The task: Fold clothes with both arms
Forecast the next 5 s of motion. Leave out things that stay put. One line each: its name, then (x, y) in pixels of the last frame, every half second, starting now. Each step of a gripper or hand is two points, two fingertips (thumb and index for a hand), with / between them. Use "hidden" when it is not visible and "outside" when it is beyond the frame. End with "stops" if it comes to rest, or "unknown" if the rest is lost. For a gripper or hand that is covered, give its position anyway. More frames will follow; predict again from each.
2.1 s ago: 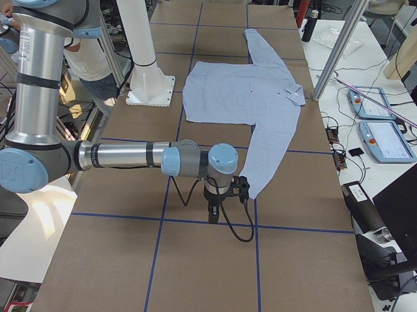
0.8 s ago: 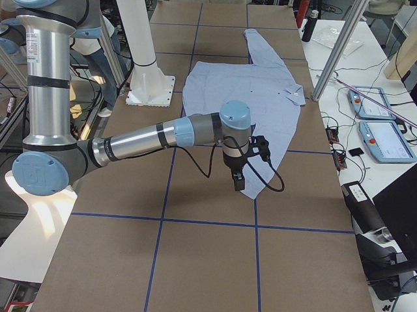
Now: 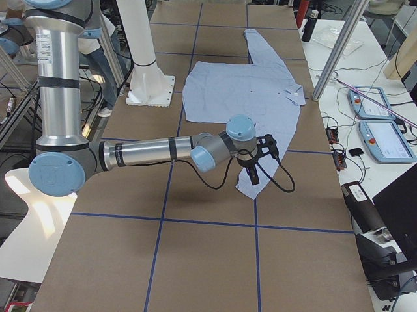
light blue shirt: (250, 104) (250, 104) (250, 104) (250, 104) (250, 104) (250, 104) (250, 104) (250, 103) (249, 101) (248, 96) (247, 92)
human hand on the left: outside outside outside (40, 26)/(36, 24) (43, 35)/(39, 34) (46, 44)/(41, 45) (48, 52)/(43, 53) (45, 52)/(39, 52) (42, 42)/(36, 41) (34, 23)/(28, 21) (26, 6)/(20, 4)
human hand on the right: outside outside outside outside outside outside outside outside (61, 50)/(62, 54) (45, 30)/(43, 33) (31, 13)/(27, 15)
robot's right gripper: (247, 162)/(254, 181) (249, 168)/(250, 185) (246, 175)/(246, 190) (243, 177)/(242, 190) (242, 179)/(242, 191) (241, 181)/(241, 191) (241, 183)/(241, 190) (243, 178)/(243, 179) (256, 145)/(256, 145) (261, 103)/(261, 103) (265, 78)/(265, 78)

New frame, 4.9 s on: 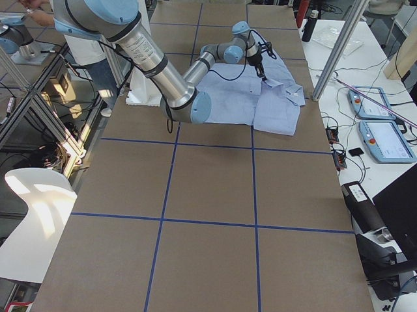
human hand on the left: (27, 6)/(21, 4) (19, 7)/(13, 5) (10, 8)/(4, 7) (6, 15)/(1, 15) (6, 25)/(1, 26) (8, 28)/(4, 29) (11, 31)/(6, 31) (13, 33)/(9, 34) (16, 33)/(12, 35) (17, 36)/(13, 40) (11, 54)/(8, 58)
human hand on the right: (31, 12)/(27, 14) (30, 18)/(25, 20) (29, 24)/(24, 26) (25, 31)/(20, 33) (20, 36)/(15, 39) (20, 38)/(15, 41) (19, 40)/(14, 42) (19, 40)/(15, 43) (21, 39)/(16, 42) (23, 40)/(18, 43) (30, 48)/(25, 51)
robot's left gripper: outside outside outside outside outside/(246, 0) (248, 7)/(246, 12) (248, 17)/(247, 21) (247, 24)/(247, 27) (248, 27)/(248, 30) (248, 30)/(247, 33) (247, 32)/(247, 33)
robot's right gripper: (265, 80)/(265, 80) (261, 72)/(261, 72) (257, 70)/(258, 74) (257, 62)/(258, 69) (262, 61)/(264, 70) (263, 77)/(268, 88) (253, 97)/(261, 110) (251, 101)/(258, 115) stops

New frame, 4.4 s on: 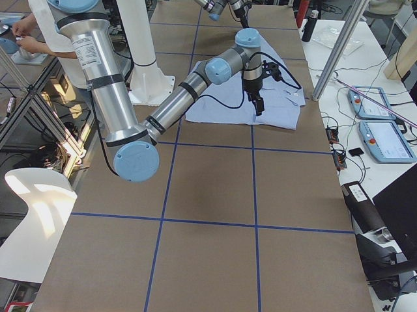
human hand on the left: (18, 33)/(14, 36) (12, 50)/(9, 54) (7, 68)/(3, 72) outside outside outside outside outside outside outside outside
human hand on the right: (22, 38)/(17, 42) (28, 46)/(24, 49) (35, 54)/(31, 57) outside outside outside outside outside outside outside outside
robot's left gripper: (248, 30)/(248, 33) (247, 31)/(247, 33) (248, 32)/(248, 32) (255, 32)/(255, 32) (268, 41)/(268, 41) (271, 59)/(271, 59) (269, 72)/(269, 72) (263, 86)/(263, 86) (252, 96)/(252, 97) (246, 88)/(245, 95) (232, 63)/(228, 69)
robot's right gripper: (251, 102)/(259, 115) (251, 101)/(259, 115) (251, 101)/(258, 115) (251, 101)/(258, 115) (251, 101)/(258, 115) (251, 102)/(258, 115) (251, 102)/(258, 116) (251, 103)/(258, 116) (251, 104)/(258, 117) (249, 96)/(254, 110) (229, 83)/(229, 97)

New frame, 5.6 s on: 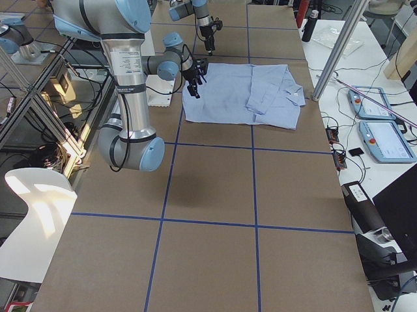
robot's left gripper: (214, 52)/(211, 57) (204, 56)/(203, 62) (204, 59)/(203, 65) (203, 61)/(203, 65) (202, 62)/(202, 66) (202, 64)/(202, 65) stops
robot's right gripper: (201, 85)/(199, 98) (199, 86)/(197, 98) (199, 85)/(197, 98) (199, 85)/(197, 98) (199, 85)/(197, 98) (199, 85)/(197, 98) (198, 87)/(196, 100) (195, 94)/(192, 107) (194, 101)/(190, 111) (192, 110)/(190, 116) (191, 116)/(190, 120)

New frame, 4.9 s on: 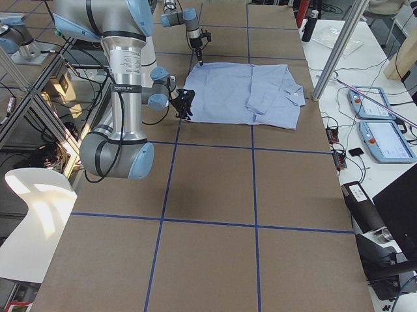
light blue shirt: (244, 95) (244, 95) (244, 95) (244, 95) (244, 95) (244, 95) (244, 94) (236, 91) (225, 86) (229, 90) (234, 93)
robot's left gripper: (202, 66)/(202, 66) (202, 66)/(202, 66) (202, 66)/(202, 66) (202, 66)/(202, 66) (202, 66)/(202, 66) (202, 66)/(202, 66) (202, 66)/(202, 66) (197, 52)/(197, 52) (185, 30)/(185, 30) (208, 49)/(208, 49) (231, 46)/(231, 46)
robot's right gripper: (192, 116)/(190, 120) (190, 117)/(189, 121) (189, 118)/(187, 122) (187, 118)/(186, 122) (187, 118)/(185, 122) (186, 119)/(186, 121) (188, 115)/(187, 115) (179, 98)/(178, 98) (175, 81)/(175, 81) (192, 82)/(192, 82) (215, 83)/(215, 83)

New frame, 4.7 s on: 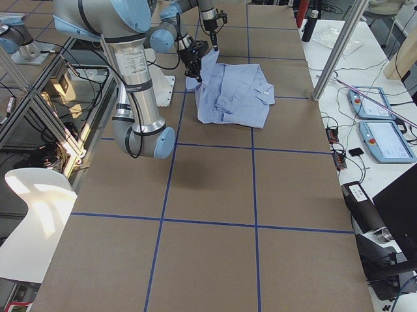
robot's left gripper: (217, 51)/(217, 51) (236, 44)/(236, 44) (248, 52)/(248, 53) (254, 64)/(254, 64) (255, 65)/(255, 65) (257, 54)/(255, 59) (248, 43)/(244, 48) (238, 47)/(234, 52) (226, 57)/(224, 63) (224, 58)/(222, 64) (223, 60)/(221, 66)
robot's right gripper: (200, 82)/(200, 82) (223, 84)/(223, 85) (242, 97)/(242, 97) (249, 113)/(249, 113) (251, 115)/(250, 115) (254, 104)/(253, 111) (254, 98)/(253, 110) (251, 101)/(250, 113) stops

